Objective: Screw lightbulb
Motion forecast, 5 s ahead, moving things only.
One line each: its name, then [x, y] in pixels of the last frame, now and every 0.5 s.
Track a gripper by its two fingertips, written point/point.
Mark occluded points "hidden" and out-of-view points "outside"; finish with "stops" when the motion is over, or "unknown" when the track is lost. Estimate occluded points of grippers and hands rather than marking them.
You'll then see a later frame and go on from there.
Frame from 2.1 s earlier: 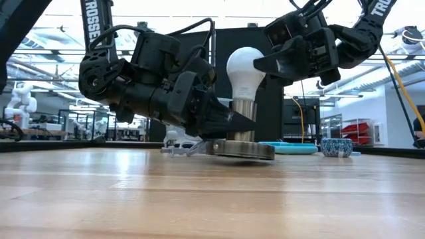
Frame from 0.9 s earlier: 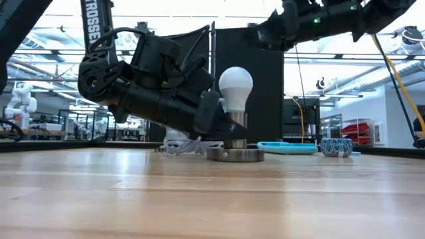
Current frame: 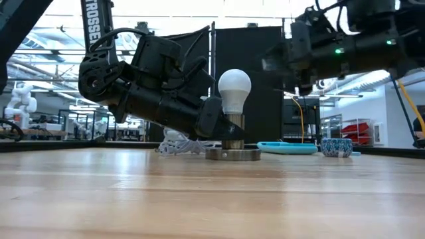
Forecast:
white light bulb: [234, 95] [234, 95] [230, 95] [233, 94] [238, 90] [237, 84] [235, 84] [240, 88] [238, 90] [238, 91] [238, 95]
robot's left gripper: [237, 138]/[244, 138] [237, 138]/[244, 138] [236, 138]/[243, 138] [238, 137]/[245, 137] [246, 139]/[248, 138] [249, 136]/[247, 133] [249, 136]/[248, 133] [247, 136]/[249, 135] [246, 137]/[249, 136] [246, 136]/[249, 135] [244, 133]/[250, 132]
robot's right gripper: [245, 67]/[256, 82] [214, 76]/[231, 89] [211, 81]/[226, 91] [217, 80]/[228, 89] [215, 75]/[218, 85] [211, 63]/[209, 78] [207, 64]/[206, 80] [216, 47]/[215, 62] [244, 51]/[249, 59] [291, 80]/[294, 91] [270, 75]/[274, 88]

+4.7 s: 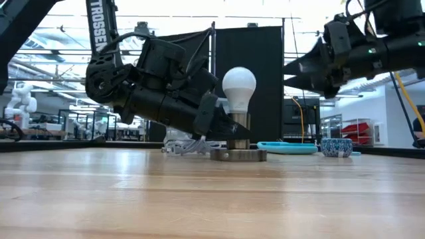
white light bulb: [239, 94] [238, 95] [237, 97] [236, 97] [234, 97] [235, 96] [236, 87] [239, 73] [242, 70] [257, 73] [271, 87]
robot's left gripper: [245, 135]/[250, 134] [243, 133]/[250, 132] [243, 134]/[249, 133] [242, 134]/[249, 133] [242, 135]/[249, 134] [243, 135]/[249, 135] [246, 135]/[251, 135] [252, 135]/[252, 132] [252, 134]/[252, 130] [252, 129]/[256, 123] [249, 116]/[254, 109]
robot's right gripper: [281, 71]/[284, 82] [265, 71]/[270, 85] [239, 73]/[248, 84] [218, 81]/[232, 91] [218, 83]/[230, 90] [218, 87]/[227, 91] [226, 75]/[224, 80] [235, 53]/[223, 64] [237, 46]/[223, 59] [245, 43]/[236, 52] [261, 76]/[255, 82]

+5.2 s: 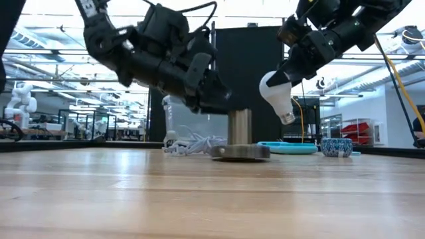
white light bulb: [277, 96] [288, 129] [292, 136] [293, 137] [293, 137] [291, 136] [288, 136] [286, 143] stops
robot's left gripper: [241, 109]/[245, 103] [222, 69]/[227, 63] [175, 25]/[183, 23] [125, 36]/[128, 31] [102, 55]/[102, 55] [96, 69]/[96, 69] [95, 61]/[95, 61] [101, 57]/[101, 57] [107, 58]/[107, 58] stops
robot's right gripper: [265, 83]/[260, 89] [270, 119]/[267, 124] [271, 132]/[269, 136] [274, 134]/[271, 138] [273, 134]/[270, 137] [272, 133]/[269, 137] [268, 130]/[264, 133] [257, 117]/[253, 121] [258, 64]/[256, 73] [296, 65]/[295, 68] [309, 63]/[309, 63]

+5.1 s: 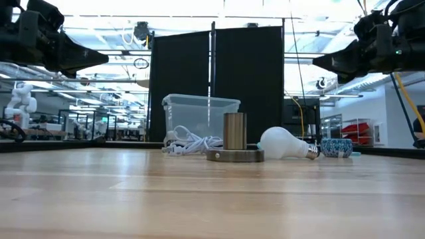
robot's right gripper: [312, 61]/[312, 61] [320, 64]/[320, 64] [326, 55]/[326, 55] [325, 66]/[325, 66] [325, 67]/[325, 67] [325, 67]/[325, 67] [336, 58]/[335, 58] stops

